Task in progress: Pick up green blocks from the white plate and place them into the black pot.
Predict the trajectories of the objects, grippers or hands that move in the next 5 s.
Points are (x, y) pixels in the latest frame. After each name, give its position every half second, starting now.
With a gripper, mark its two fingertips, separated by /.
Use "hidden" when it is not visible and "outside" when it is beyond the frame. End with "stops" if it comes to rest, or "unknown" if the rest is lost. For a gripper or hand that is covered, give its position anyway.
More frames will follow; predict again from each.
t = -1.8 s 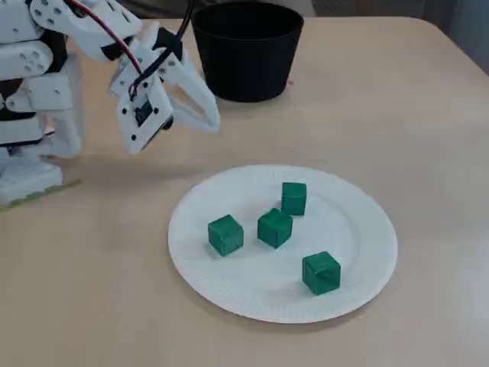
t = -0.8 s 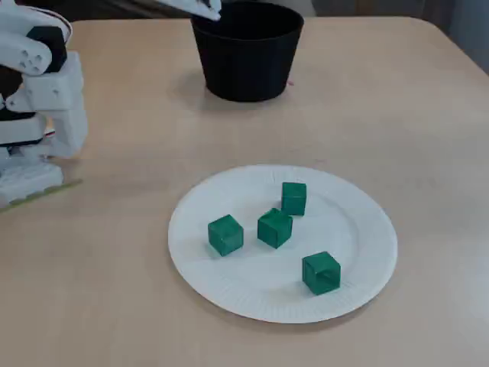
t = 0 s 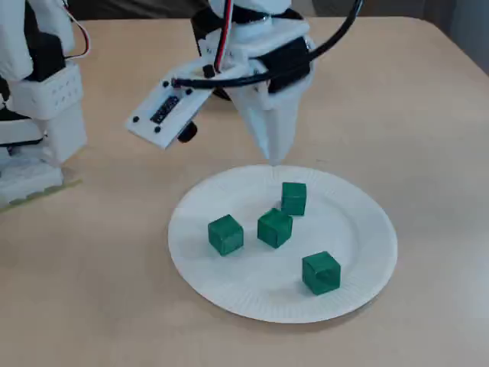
green block: (321, 273) (321, 273) (321, 273) (323, 274) (356, 234) (445, 51) (354, 28) (263, 5) hidden hidden hidden
gripper: (278, 162)/(278, 162) (302, 222)/(330, 241) (302, 237)/(336, 267) (313, 263)/(345, 291) (337, 276)/(352, 288) outside outside outside outside outside (255, 118)/(255, 118)

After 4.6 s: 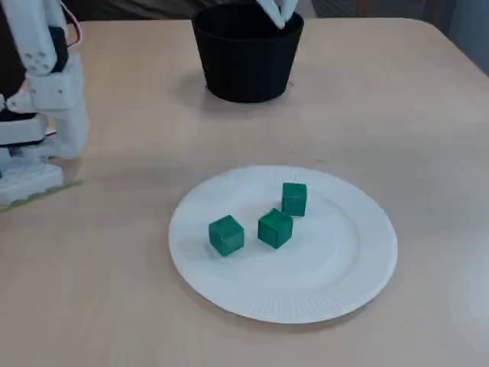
green block: (294, 199) (294, 199) (294, 199) (296, 199) (299, 200) (302, 201) hidden (251, 1) hidden hidden hidden
gripper: (290, 17)/(290, 17) (257, 132)/(257, 132) (243, 165)/(286, 159) (252, 179)/(323, 177) (279, 201)/(343, 200) (296, 208)/(313, 209) (367, 24)/(385, 10) outside (248, 8)/(259, 0) (256, 11)/(269, 1) (276, 125)/(276, 125)

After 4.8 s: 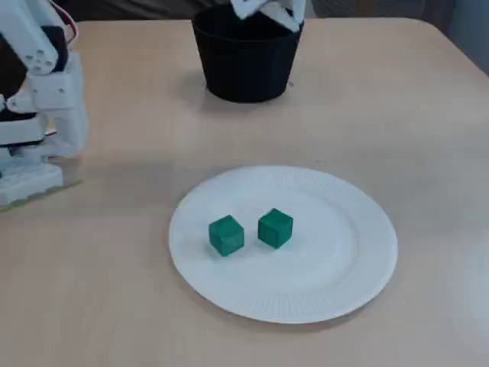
green block: (275, 228) (275, 228) (275, 228) (275, 228) (274, 226) (331, 79) hidden hidden hidden hidden hidden
gripper: (303, 21)/(303, 20) (252, 177)/(255, 178) (239, 201)/(299, 221) (248, 218)/(293, 235) (268, 232)/(284, 237) (356, 82)/(376, 69) outside (249, 13)/(257, 1) (248, 9)/outside (275, 71)/(275, 71) (203, 177)/(203, 177)

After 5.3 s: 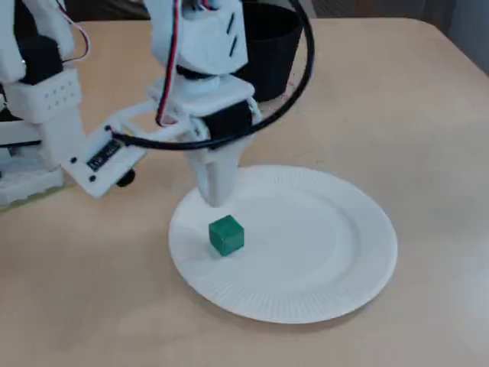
green block: (226, 235) (226, 235) (304, 147) (382, 60) hidden hidden hidden hidden hidden hidden hidden
gripper: (215, 204)/(215, 205) (210, 218)/(255, 253) (229, 239)/(242, 249) (380, 126)/(399, 116) outside outside (251, 8)/outside (269, 4)/outside (252, 62)/(252, 62) (227, 108)/(227, 108) (227, 108)/(227, 108)

